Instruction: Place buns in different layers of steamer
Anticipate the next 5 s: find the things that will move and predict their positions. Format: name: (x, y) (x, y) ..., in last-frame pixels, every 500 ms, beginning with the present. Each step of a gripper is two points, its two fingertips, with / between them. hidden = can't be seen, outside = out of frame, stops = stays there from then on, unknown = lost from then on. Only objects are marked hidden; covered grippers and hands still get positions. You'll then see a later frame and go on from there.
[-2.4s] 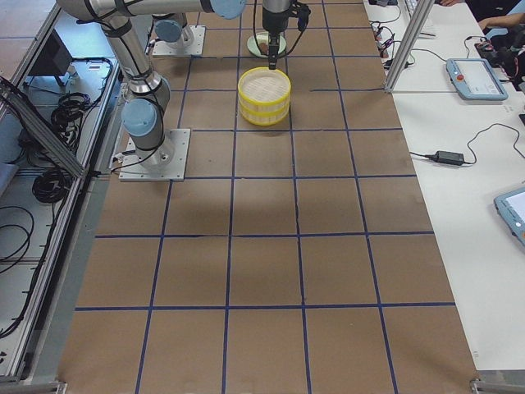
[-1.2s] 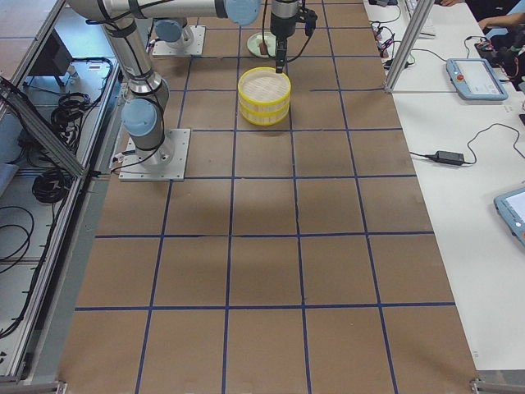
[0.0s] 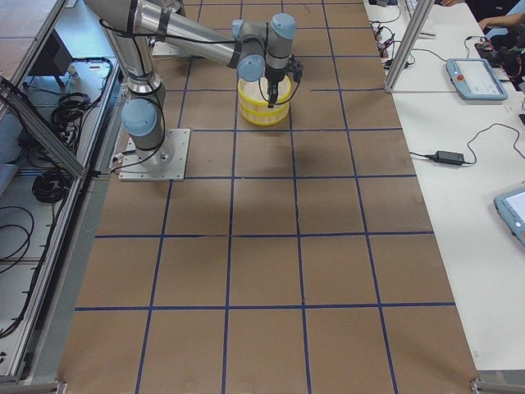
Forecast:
yellow steamer layer: (264, 89) (264, 89) (264, 89) (266, 89) (272, 86) (277, 83) (276, 88) (274, 93) stops
robot's left gripper: outside outside outside/(263, 9) (258, 13)/(259, 22) (259, 19)/(259, 29) (260, 22)/(260, 31) (259, 23)/(260, 33) (259, 26)/(259, 34) (258, 31)/(258, 36) (260, 32)/(260, 32) (263, 18)/(263, 18)
robot's right gripper: (270, 93)/(270, 106) (267, 100)/(267, 109) (267, 103)/(267, 108) (267, 105)/(267, 106) (272, 99)/(272, 101) (277, 99)/(277, 100) (277, 107)/(277, 108) (272, 111)/(272, 113) stops

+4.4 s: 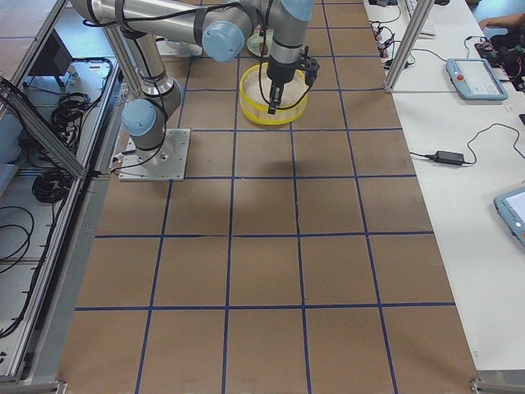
robot's left gripper: (259, 33)/(259, 34) (263, 19)/(263, 19) (261, 19)/(261, 24) (259, 23)/(259, 32) (259, 27)/(258, 35) (260, 30)/(259, 38) (259, 34)/(259, 38) (263, 29)/(263, 30) (272, 11)/(272, 12) (287, 27)/(287, 28) (284, 66)/(285, 66)

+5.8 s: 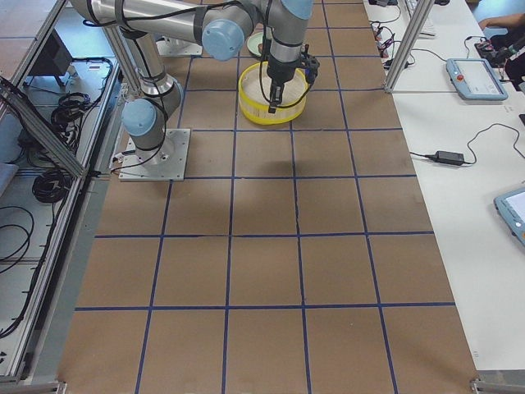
yellow steamer layer: (272, 94) (274, 91) (275, 89) (279, 83) (279, 79) (275, 80) (271, 85) (269, 87) (268, 90) stops
robot's left gripper: (266, 77)/(269, 82) (263, 69)/(270, 78) (274, 57)/(277, 67) (281, 23)/(281, 33) (269, 19)/(269, 30) (262, 23)/(262, 33) (263, 26)/(263, 37) (267, 31)/(267, 42) (263, 37)/(262, 47) (262, 39)/(262, 48) (261, 45)/(261, 47)
robot's right gripper: (272, 110)/(272, 112) (272, 110)/(272, 112) (274, 108)/(274, 109) (283, 96)/(283, 97) (281, 86)/(281, 87) (279, 91)/(279, 92) (273, 96)/(273, 97) (271, 98)/(271, 100) (272, 101)/(272, 102) stops

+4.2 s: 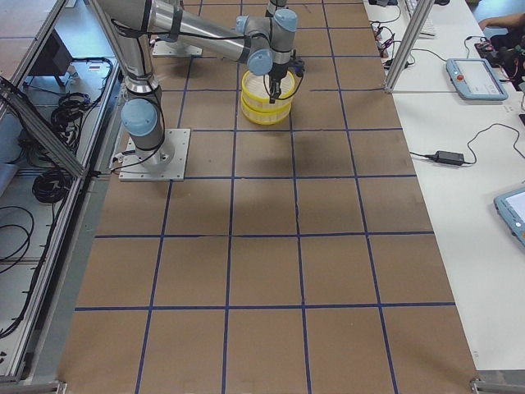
brown bun: hidden hidden hidden hidden hidden hidden (284, 58) (280, 73) (277, 80) stops
robot's left gripper: (262, 38)/(262, 47) (262, 41)/(262, 48) (261, 46)/(261, 47) (269, 35)/(269, 35) (277, 24)/(277, 25) (280, 34)/(280, 34) (281, 58)/(281, 59) (273, 65)/(280, 69) (283, 43)/(287, 48) (284, 5)/(284, 12) outside
robot's right gripper: (272, 101)/(272, 102) (271, 102)/(271, 103) (270, 103)/(271, 104) (269, 104)/(270, 105) (274, 88)/(277, 100) (272, 56)/(274, 72) (271, 48)/(271, 65) (276, 47)/(276, 63) (288, 43)/(287, 60) stops

